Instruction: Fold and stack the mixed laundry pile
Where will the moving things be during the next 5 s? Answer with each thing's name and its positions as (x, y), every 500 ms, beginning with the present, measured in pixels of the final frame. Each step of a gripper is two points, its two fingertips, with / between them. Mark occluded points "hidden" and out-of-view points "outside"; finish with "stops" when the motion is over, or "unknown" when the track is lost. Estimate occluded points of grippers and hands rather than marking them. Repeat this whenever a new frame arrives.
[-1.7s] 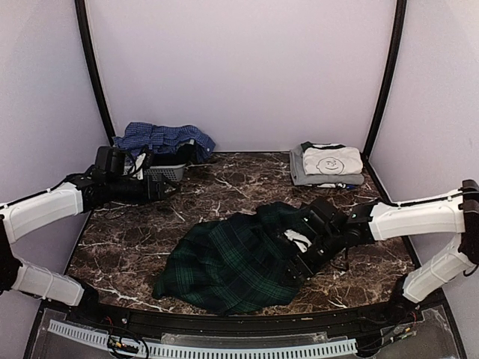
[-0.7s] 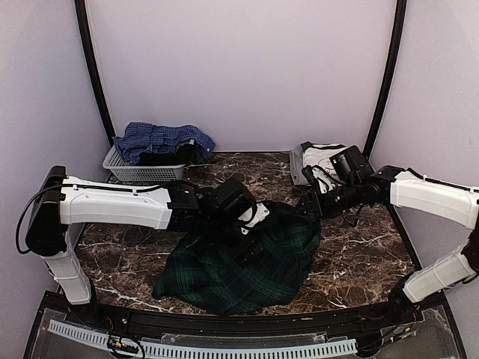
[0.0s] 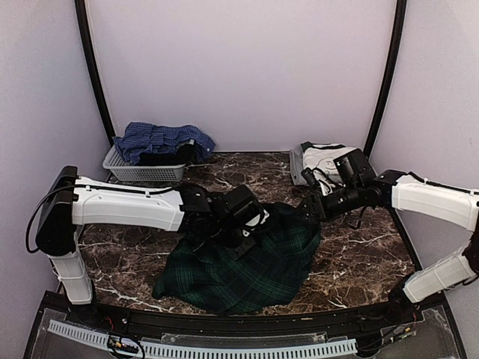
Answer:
dark green plaid skirt: (238, 260) (236, 260) (233, 261) (229, 264) (226, 266) (225, 265) (213, 252) (193, 204) (176, 147) (232, 238) (237, 245)
robot's left gripper: (247, 245)/(248, 245) (230, 236)/(230, 236) (205, 252)/(205, 252) (197, 259)/(197, 259) (185, 253)/(185, 254) (181, 225)/(184, 260) (168, 213)/(169, 214) (174, 192)/(175, 192) (177, 84)/(178, 84) (236, 282)/(236, 283) (225, 291)/(225, 293)
robot's right gripper: (290, 219)/(303, 218) (266, 233)/(269, 226) (242, 256)/(240, 230) (216, 271)/(211, 238) (209, 266)/(208, 249) (208, 251)/(208, 250) (216, 239)/(221, 214) (246, 224)/(257, 217) (287, 167)/(299, 168) (306, 179)/(318, 181) (276, 223)/(287, 220)

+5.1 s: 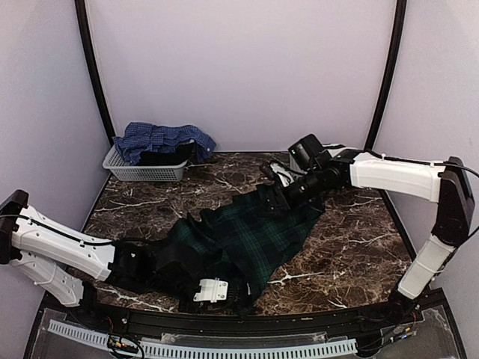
dark green plaid skirt: (237, 245) (238, 244) (239, 244) (239, 244) (237, 244) (221, 211) (200, 165) (220, 206) (239, 240) (247, 247) (241, 245)
robot's left gripper: (223, 297)/(222, 300) (228, 305)/(228, 307) (226, 303)/(225, 306) (225, 301)/(224, 304) (225, 300)/(224, 303) (222, 293)/(222, 295) (152, 165)/(154, 166) (138, 149)/(139, 150) (275, 285)/(276, 300) (246, 194)/(260, 210) (218, 231)/(234, 240)
robot's right gripper: (257, 215)/(270, 212) (208, 221)/(223, 211) (211, 234)/(222, 222) (215, 230)/(228, 215) (217, 235)/(226, 221) (234, 197)/(235, 196) (253, 76)/(254, 76) (235, 98)/(235, 98) (312, 176)/(324, 181) (327, 183)/(347, 191) (321, 204)/(335, 211)

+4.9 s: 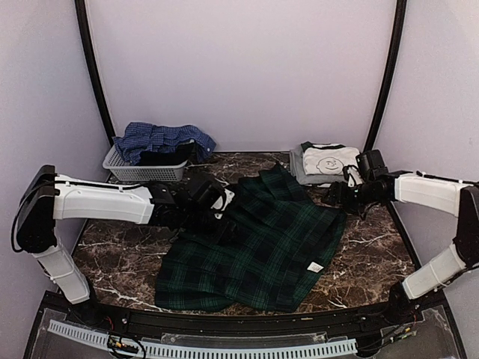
dark green plaid skirt: (247, 247) (223, 240) (210, 236) (208, 236) (208, 236) (210, 237) (212, 239) (214, 241) stops
robot's left gripper: (221, 226)/(237, 236) (180, 246)/(190, 247) (207, 214)/(223, 221) (251, 244)/(264, 255) (249, 244)/(260, 254) (249, 247)/(249, 248) (271, 248)/(272, 249) (268, 265)/(273, 271) (243, 212)/(254, 217) (207, 242)/(217, 249) (242, 268)/(248, 273)
robot's right gripper: (322, 200)/(339, 207) (297, 208)/(298, 209) (292, 181)/(306, 191) (292, 219)/(302, 226) (284, 229)/(290, 233) (285, 232)/(285, 232) (283, 231)/(284, 231) (288, 227)/(294, 232) (296, 200)/(308, 209) (290, 206)/(302, 212) (292, 201)/(292, 201)

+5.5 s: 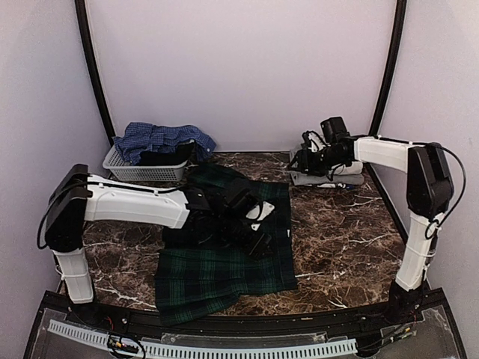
dark green plaid skirt: (223, 242) (225, 237) (228, 232) (229, 225) (229, 221) (228, 220) (228, 218) (229, 217) (230, 217) (230, 216) (230, 213)
robot's left gripper: (262, 245)/(274, 254) (188, 270)/(204, 279) (188, 264)/(204, 267) (195, 239)/(211, 248) (191, 251)/(203, 270) (194, 253)/(199, 276) (194, 286)/(191, 312) (194, 271)/(195, 294) (179, 249)/(179, 250) (155, 226)/(156, 226) (153, 195)/(153, 195)
robot's right gripper: (288, 168)/(301, 171) (272, 234)/(282, 229) (260, 253)/(270, 250) (260, 242)/(270, 232) (277, 277)/(282, 261) (282, 274)/(285, 263) (278, 262)/(278, 261) (281, 263)/(281, 263) (279, 258)/(280, 257) (270, 275)/(270, 275) (268, 237)/(269, 236)

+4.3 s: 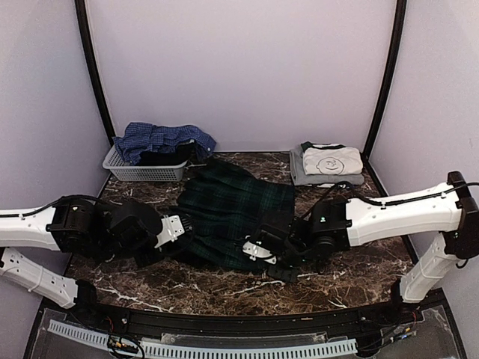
dark green plaid skirt: (231, 217) (230, 214) (229, 211) (231, 206) (235, 200) (237, 199) (237, 199) (237, 199) (237, 197) (233, 203) (232, 221)
robot's left gripper: (167, 236)/(167, 237) (149, 214)/(149, 215) (176, 176)/(177, 176) (201, 149)/(202, 150) (201, 151)/(210, 164) (170, 160)/(189, 166) (185, 222)/(198, 227) (201, 233)/(212, 237) (197, 228)/(198, 228) (175, 211)/(176, 211) (144, 187)/(163, 191)
robot's right gripper: (272, 264)/(272, 264) (266, 266)/(266, 266) (277, 216)/(277, 216) (283, 184)/(283, 184) (281, 195)/(283, 193) (284, 172)/(302, 163) (271, 221)/(282, 210) (270, 236)/(280, 222) (273, 230)/(282, 220) (275, 226)/(276, 225) (259, 263)/(270, 247)

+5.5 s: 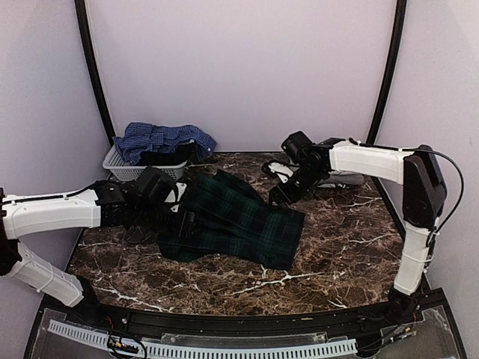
dark green plaid skirt: (232, 223) (234, 228) (222, 238) (222, 238) (222, 238) (222, 238) (222, 238) (224, 239) stops
robot's left gripper: (184, 225)/(201, 229) (174, 228)/(186, 228) (172, 165)/(188, 166) (228, 202)/(245, 205) (233, 228)/(251, 230) (237, 231)/(246, 231) (248, 227)/(248, 227) (263, 222)/(263, 222) (269, 222)/(271, 222) (240, 218)/(259, 218) (188, 219)/(209, 214)
robot's right gripper: (270, 209)/(284, 200) (279, 237)/(286, 233) (259, 230)/(271, 226) (262, 219)/(272, 221) (261, 232)/(273, 237) (259, 238)/(265, 241) (260, 241)/(260, 242) (260, 242)/(260, 242) (259, 241)/(261, 243) (274, 229)/(284, 234) (251, 186)/(258, 189)

